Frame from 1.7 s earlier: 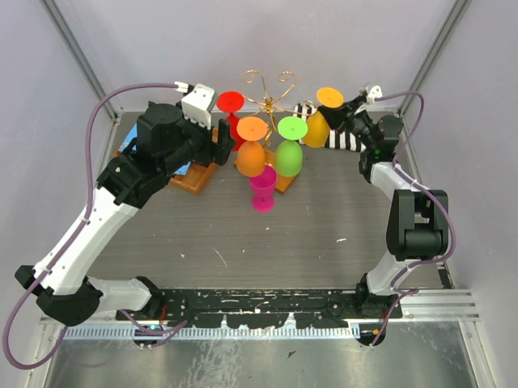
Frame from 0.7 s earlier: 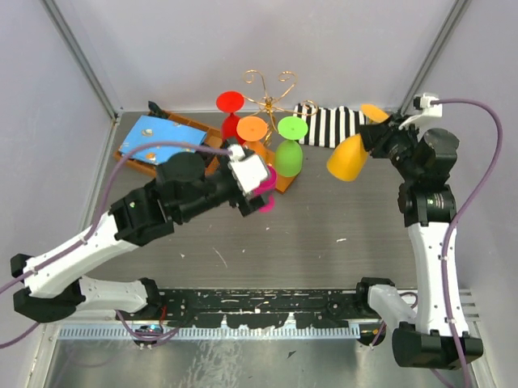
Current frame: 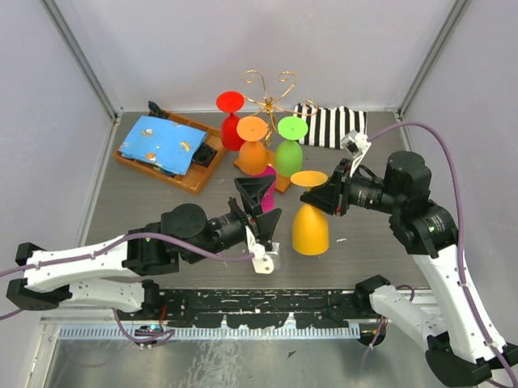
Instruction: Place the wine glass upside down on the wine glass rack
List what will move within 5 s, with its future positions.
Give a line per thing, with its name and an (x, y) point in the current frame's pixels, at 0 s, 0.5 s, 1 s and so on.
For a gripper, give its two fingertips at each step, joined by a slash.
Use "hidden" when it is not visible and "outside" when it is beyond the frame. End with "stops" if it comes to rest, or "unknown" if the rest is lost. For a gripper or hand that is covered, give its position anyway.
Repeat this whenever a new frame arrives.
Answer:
yellow wine glass: (310, 218) (311, 233) (311, 240) (316, 236) (321, 231) (323, 230) (323, 229) (321, 228) (317, 226) (314, 225) (313, 235)
robot's left gripper: (276, 178)/(282, 209) (293, 192)/(295, 212) (296, 200)/(296, 203) (296, 197)/(296, 197) (299, 193)/(299, 193) (299, 194)/(299, 194) (299, 193)/(299, 193) (299, 195)/(299, 195) (292, 183)/(298, 199) (276, 176)/(286, 197) (287, 200)/(290, 217)
robot's right gripper: (302, 196)/(305, 193) (300, 213)/(301, 209) (299, 222)/(300, 218) (299, 215)/(300, 210) (297, 210)/(300, 202) (300, 208)/(302, 202) (300, 210)/(304, 200) (303, 207)/(305, 203) (303, 209)/(304, 205) (303, 201)/(306, 199) (299, 213)/(301, 210)

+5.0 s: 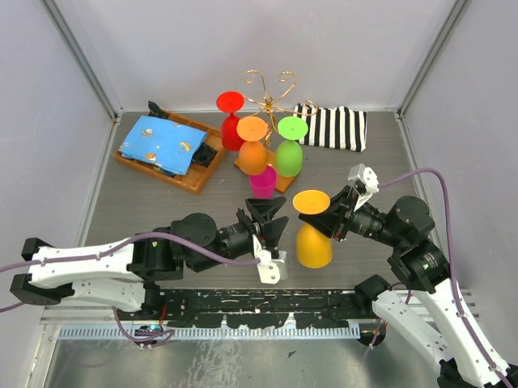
yellow wine glass: (313, 234) (312, 237) (315, 233) (318, 228) (317, 227) (317, 227) (318, 227) (317, 226) (315, 224) (316, 219) (326, 196)
robot's left gripper: (286, 200)/(289, 218) (299, 204)/(300, 213) (298, 202)/(298, 202) (295, 198)/(295, 198) (293, 197)/(293, 197) (293, 197)/(293, 197) (293, 196)/(293, 196) (295, 197)/(295, 197) (293, 192)/(296, 202) (287, 185)/(291, 198) (255, 147)/(264, 160)
robot's right gripper: (299, 213)/(301, 209) (296, 218)/(298, 215) (297, 214)/(301, 205) (295, 213)/(310, 198) (296, 207)/(311, 194) (301, 210)/(310, 196) (299, 206)/(305, 196) (299, 202)/(302, 196) (299, 201)/(300, 198) (304, 195)/(306, 193) (320, 168)/(323, 167)

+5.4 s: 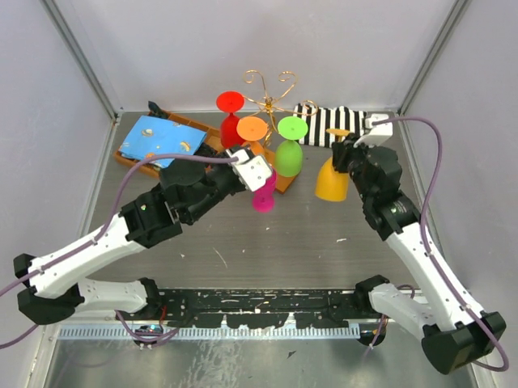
yellow wine glass: (333, 170) (346, 141) (337, 134) (327, 128) (316, 122) (309, 121) (307, 124) stops
robot's left gripper: (250, 146)/(259, 159) (249, 122)/(258, 133) (243, 134)/(251, 144) (237, 142)/(243, 151) (235, 144)/(241, 152) (235, 144)/(240, 152) (234, 144)/(240, 153) (233, 143)/(239, 152) (246, 100)/(256, 109) (262, 93)/(268, 98) (266, 98)/(272, 104)
robot's right gripper: (336, 144)/(340, 144) (350, 117)/(354, 117) (332, 98)/(335, 96) (321, 96)/(323, 94) (307, 100)/(308, 98) (301, 105)/(302, 102) (300, 107)/(301, 105) stops

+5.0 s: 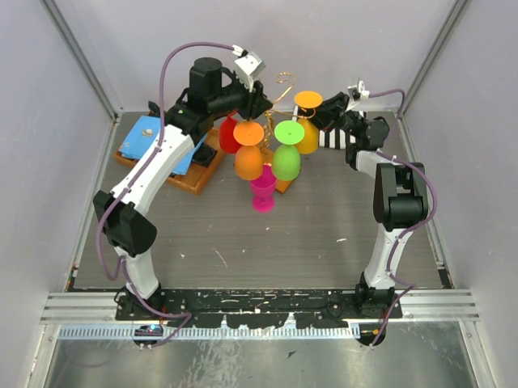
yellow wine glass: (306, 127) (306, 127) (306, 127) (305, 127) (301, 129) (297, 130) (295, 134) (293, 137) (288, 139) (284, 141) (278, 145)
gold wine glass rack with wooden base: (267, 137) (267, 137) (267, 137) (267, 137) (267, 139) (266, 141) (264, 141) (262, 141) (260, 141) (258, 141) (252, 140)
red wine glass: (229, 128) (228, 127) (227, 126) (226, 124) (221, 119) (217, 114) hidden hidden (229, 108) (232, 111) (232, 103)
orange wine glass: (248, 153) (248, 154) (248, 154) (246, 153) (240, 153) (235, 152) (227, 149) (221, 145) (216, 143) (213, 141) (214, 129)
green wine glass: (287, 154) (286, 154) (286, 154) (285, 154) (278, 156) (272, 158) (264, 158) (257, 157) (251, 156) (248, 156) (236, 153)
magenta wine glass: (263, 188) (263, 188) (263, 188) (263, 188) (263, 188) (262, 188) (258, 189) (254, 190) (253, 190) (251, 190) (240, 188)
robot's left gripper: (267, 98)/(272, 104) (266, 99)/(272, 105) (264, 99)/(270, 105) (269, 104)/(269, 104) (264, 104)/(264, 104) (265, 104)/(265, 104) (263, 104)/(263, 104) (262, 103)/(262, 103) (260, 103)/(260, 103) (258, 104)/(258, 104) (255, 92)/(260, 97)
robot's right gripper: (299, 110)/(300, 108) (299, 110)/(300, 108) (299, 110)/(300, 108) (299, 110)/(300, 108) (296, 113)/(297, 110) (291, 115)/(292, 112) (291, 121)/(292, 118) (286, 123)/(287, 120) (281, 127)/(282, 123) (278, 127)/(279, 124) (270, 134)/(271, 131)

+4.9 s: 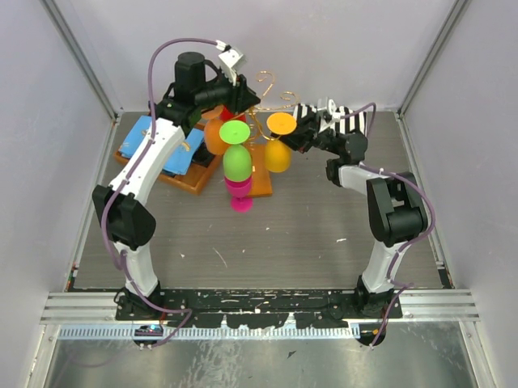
yellow wine glass: (278, 145) (277, 145) (285, 142) (307, 134) (319, 157) (319, 197) (312, 215) (301, 224) (295, 228) (296, 228) (301, 223)
robot's left gripper: (255, 95)/(260, 99) (251, 87)/(258, 94) (246, 80)/(255, 88) (237, 84)/(249, 98) (202, 121)/(221, 141) (199, 167)/(214, 198) (251, 179)/(257, 205) (272, 179)/(275, 198) (273, 185)/(275, 203) (281, 194)/(282, 197) (283, 192)/(283, 192)
robot's right gripper: (271, 133)/(272, 130) (271, 134)/(271, 131) (276, 130)/(277, 127) (301, 120)/(302, 117) (322, 129)/(324, 127) (311, 180)/(314, 177) (302, 190)/(304, 188) (283, 207)/(285, 204) (281, 207)/(283, 204) (280, 211)/(281, 208) (283, 207)/(285, 199)

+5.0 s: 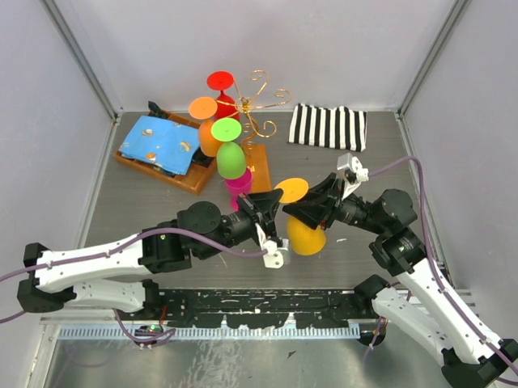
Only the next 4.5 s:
yellow wine glass: (302, 222) (303, 220) (301, 221) (301, 217) (300, 198) (314, 173) (311, 173) (310, 173) (309, 172) (302, 163)
robot's left gripper: (283, 192)/(283, 192) (283, 189)/(283, 189) (283, 190)/(283, 190) (278, 177)/(282, 195) (228, 128)/(243, 149) (231, 98)/(247, 118) (238, 82)/(254, 95) (241, 87)/(255, 97) (241, 96)/(251, 102) (245, 99)/(250, 102)
robot's right gripper: (283, 206)/(286, 198) (286, 202)/(289, 194) (288, 198)/(289, 196) (290, 195)/(291, 193) (283, 176)/(285, 174) (307, 148)/(309, 147) (304, 149)/(306, 148) (303, 150)/(305, 149) (302, 151)/(304, 149) (296, 144)/(298, 142)

